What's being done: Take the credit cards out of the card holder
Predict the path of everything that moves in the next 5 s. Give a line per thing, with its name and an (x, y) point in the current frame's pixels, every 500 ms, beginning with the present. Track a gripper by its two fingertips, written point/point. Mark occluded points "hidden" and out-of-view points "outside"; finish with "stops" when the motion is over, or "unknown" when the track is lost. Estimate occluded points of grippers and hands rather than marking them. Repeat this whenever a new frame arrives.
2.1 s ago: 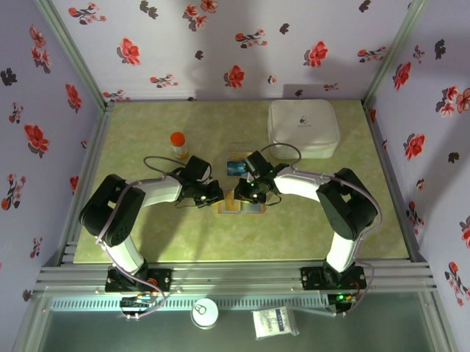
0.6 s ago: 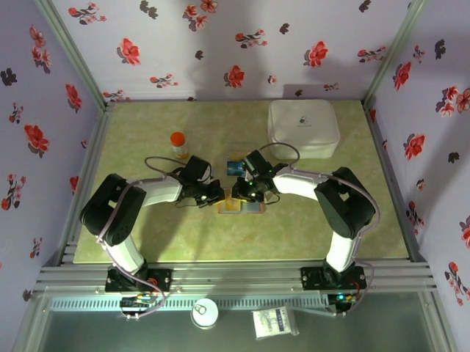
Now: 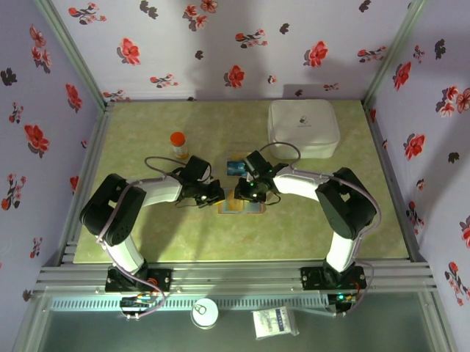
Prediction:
gold credit card: (236, 200) (236, 201) (236, 201) (236, 200) (235, 199) (234, 199) (237, 199) (241, 199) (245, 199) stops
robot's right gripper: (237, 197)/(242, 198) (238, 196)/(243, 197) (240, 197)/(245, 198) (241, 197)/(246, 199) (240, 198)/(244, 200) (238, 197)/(240, 198) (241, 196)/(242, 197) (244, 195)/(245, 196) (251, 196)/(252, 196) stops

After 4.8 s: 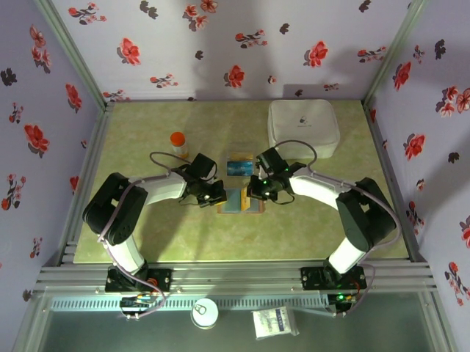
gold credit card: (245, 199) (245, 199) (247, 194) (248, 189) (252, 182) (251, 167) (245, 154) (243, 155) stops
robot's left gripper: (226, 201)/(226, 201) (226, 200)/(226, 200) (226, 200)/(226, 200) (226, 199)/(226, 199) (221, 199)/(221, 198) (208, 205)/(209, 204) (204, 206)/(207, 205) (203, 206)/(206, 205) (203, 206)/(206, 205) (205, 206)/(207, 204) (213, 201)/(214, 200)
robot's right gripper: (249, 195)/(250, 196) (247, 196)/(249, 196) (248, 199)/(249, 199) (251, 192)/(251, 192) (257, 181)/(257, 181) (258, 165)/(258, 165) (246, 148)/(246, 148) (245, 152)/(245, 151) (246, 151)/(246, 149) (245, 154)/(247, 153) (240, 171)/(241, 171)

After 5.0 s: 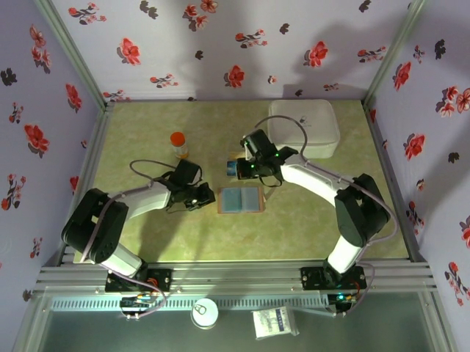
robot's left gripper: (213, 201)/(214, 200) (218, 196)/(219, 196) (225, 190)/(226, 189) (223, 194)/(224, 193) (219, 199)/(220, 199) (219, 200)/(219, 200) (219, 200)/(219, 200) (218, 200)/(218, 200) (218, 200)/(218, 200) (217, 200)/(217, 200) (215, 195)/(215, 195)
robot's right gripper: (240, 171)/(240, 171) (238, 181)/(239, 181) (241, 185)/(242, 186) (243, 188)/(244, 188) (240, 190)/(243, 190) (233, 193)/(238, 193) (230, 195)/(235, 196) (231, 198)/(236, 198) (234, 198)/(239, 199) (238, 199)/(243, 200) (240, 200)/(243, 200)

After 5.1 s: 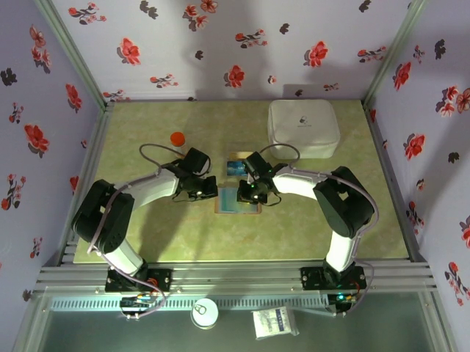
robot's left gripper: (216, 195)/(216, 195) (222, 197)/(225, 195) (227, 196)/(231, 194) (224, 199)/(229, 196) (229, 197)/(233, 196) (236, 192)/(239, 191) (247, 192)/(252, 190) (242, 189)/(248, 187) (221, 195)/(224, 194) (217, 203)/(219, 202) (216, 204)/(218, 203)
robot's right gripper: (240, 200)/(243, 201) (241, 201)/(243, 201) (241, 200)/(243, 201) (240, 200)/(243, 201) (240, 200)/(243, 201) (245, 187)/(249, 189) (257, 186)/(262, 187) (256, 187)/(261, 189) (239, 192)/(244, 193) (237, 197)/(241, 199) (239, 200)/(244, 202)

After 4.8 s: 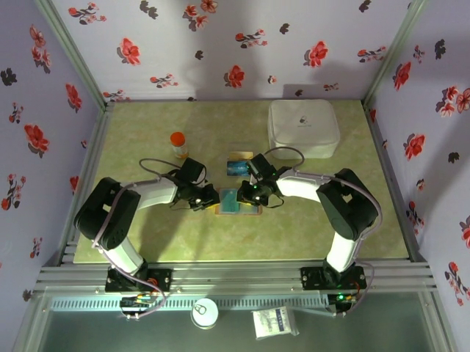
robot's left gripper: (217, 204)/(219, 203) (217, 200)/(218, 199) (225, 196)/(225, 196) (223, 200)/(223, 200) (223, 200)/(223, 200) (223, 200)/(223, 200) (222, 200)/(222, 200) (225, 202)/(225, 202) stops

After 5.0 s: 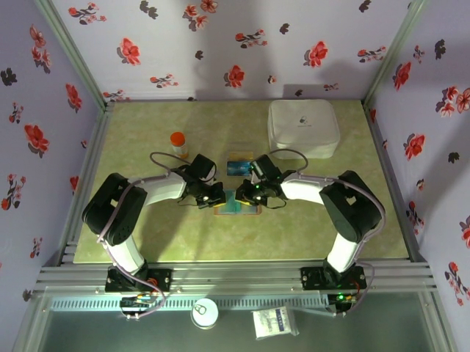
teal credit card: (233, 202) (234, 201) (238, 201) (243, 196) (247, 185) (251, 169) (250, 150) (247, 146) (244, 146) (242, 146) (240, 147)
robot's left gripper: (225, 203)/(225, 203) (225, 203)/(225, 203) (225, 203)/(225, 203) (223, 200)/(224, 200) (216, 199)/(218, 198) (204, 205)/(208, 203) (202, 204)/(206, 203) stops
robot's right gripper: (237, 199)/(241, 200) (237, 197)/(239, 198) (244, 196)/(245, 196) (250, 195)/(251, 195) (248, 179)/(248, 179) (252, 166)/(252, 166) (249, 148)/(249, 148) (244, 142)/(244, 142) (243, 140)/(243, 140) (242, 140)/(242, 139) (242, 134)/(242, 132)

